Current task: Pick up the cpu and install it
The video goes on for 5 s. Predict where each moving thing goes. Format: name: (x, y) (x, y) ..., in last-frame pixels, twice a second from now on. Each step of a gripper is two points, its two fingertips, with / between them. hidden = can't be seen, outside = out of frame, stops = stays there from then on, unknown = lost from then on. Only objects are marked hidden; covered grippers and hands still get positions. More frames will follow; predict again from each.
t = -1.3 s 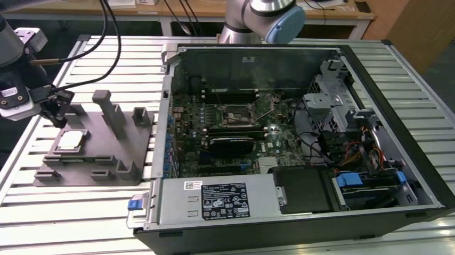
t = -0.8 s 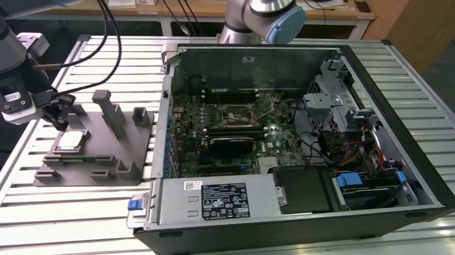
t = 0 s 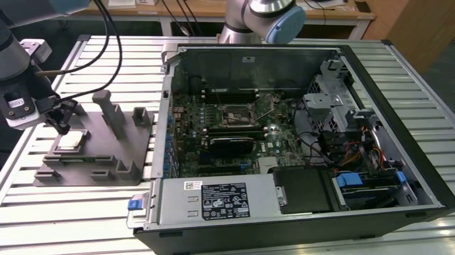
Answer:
gripper: (70, 134)/(69, 134) (70, 136)/(70, 136) (72, 139)/(71, 139) (73, 141)/(73, 141) (73, 142)/(73, 142) (73, 142)/(73, 142) (77, 142)/(69, 142) (82, 142)/(63, 141) stops

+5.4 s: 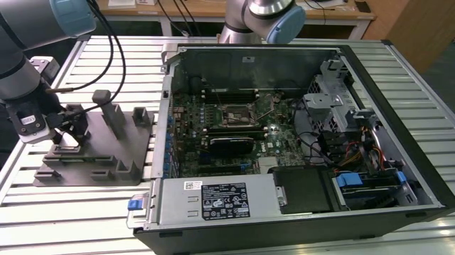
silver square CPU: (70, 140) (70, 140) (70, 140) (70, 140) (70, 139) (69, 138) (67, 136) (65, 134) (64, 133) (62, 131) (60, 130)
gripper: (85, 144)/(64, 144) (85, 144)/(64, 144) (84, 144)/(65, 144) (85, 144)/(66, 144) (84, 144)/(65, 144) (83, 142)/(64, 142) (82, 141)/(62, 140) (80, 139)/(61, 138) (79, 138)/(60, 137) (78, 136)/(58, 136) (77, 135)/(57, 134)

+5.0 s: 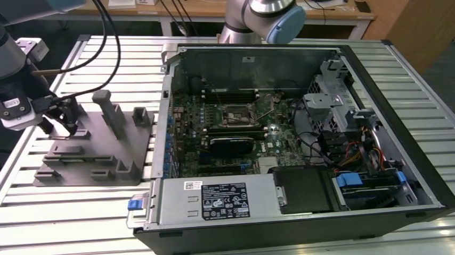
silver square CPU: (60, 130) (59, 128) (57, 126) (56, 124) (54, 123) (53, 121) (51, 120) (50, 118) (49, 116) (47, 115) (46, 113)
gripper: (77, 135)/(57, 134) (76, 133)/(56, 133) (75, 132)/(55, 132) (74, 130)/(53, 130) (73, 129)/(52, 128) (71, 127)/(50, 127) (70, 126)/(49, 125) (69, 124)/(47, 123) (67, 122)/(45, 121) (66, 120)/(44, 119) (65, 118)/(43, 118)

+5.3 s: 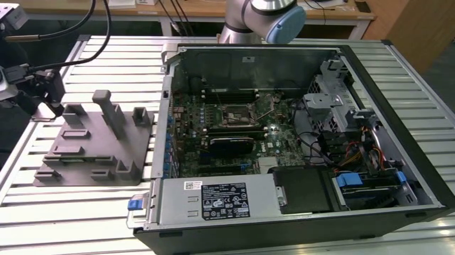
silver square CPU: (45, 112) (43, 111) (41, 108) (39, 106) (36, 104) (34, 101) (31, 98) (29, 95) (26, 91) (22, 88) (19, 84)
gripper: (64, 117)/(42, 117) (62, 116)/(40, 115) (61, 113)/(38, 113) (60, 112)/(37, 111) (58, 110)/(35, 109) (56, 107)/(33, 106) (54, 104)/(30, 104) (52, 101)/(28, 101) (50, 98)/(26, 98) (47, 95)/(23, 94) (45, 92)/(20, 91)

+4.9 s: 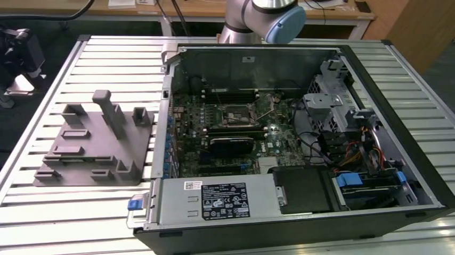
silver square CPU: (20, 85) (18, 82) (16, 79) (14, 75) (12, 73) (13, 73) (14, 72) (18, 72) (23, 72) (29, 72) (34, 72)
gripper: (45, 92)/(20, 92) (43, 89)/(18, 89) (41, 86)/(15, 86) (39, 83)/(13, 83) (37, 81)/(11, 80) (37, 81)/(11, 80) (38, 81)/(12, 80) (43, 81)/(16, 80) (48, 81)/(22, 80) (53, 81)/(27, 80) (59, 80)/(33, 80)

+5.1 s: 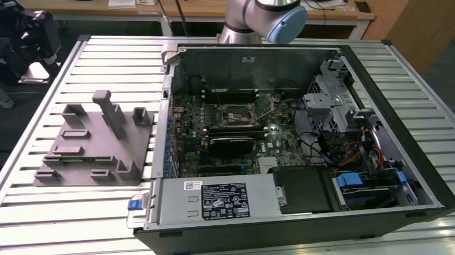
silver square CPU: (36, 72) (40, 72) (45, 72) (50, 72) (55, 72) (59, 72) (64, 72) (68, 72) (72, 72) (76, 72) (80, 72)
gripper: (60, 80)/(34, 80) (65, 80)/(39, 80) (69, 80)/(43, 80) (73, 80)/(47, 80) (77, 80)/(52, 80) (81, 80)/(56, 80) (86, 80)/(60, 80) (90, 80)/(64, 80) (93, 80)/(68, 80) (96, 80)/(71, 80) (100, 80)/(74, 80)

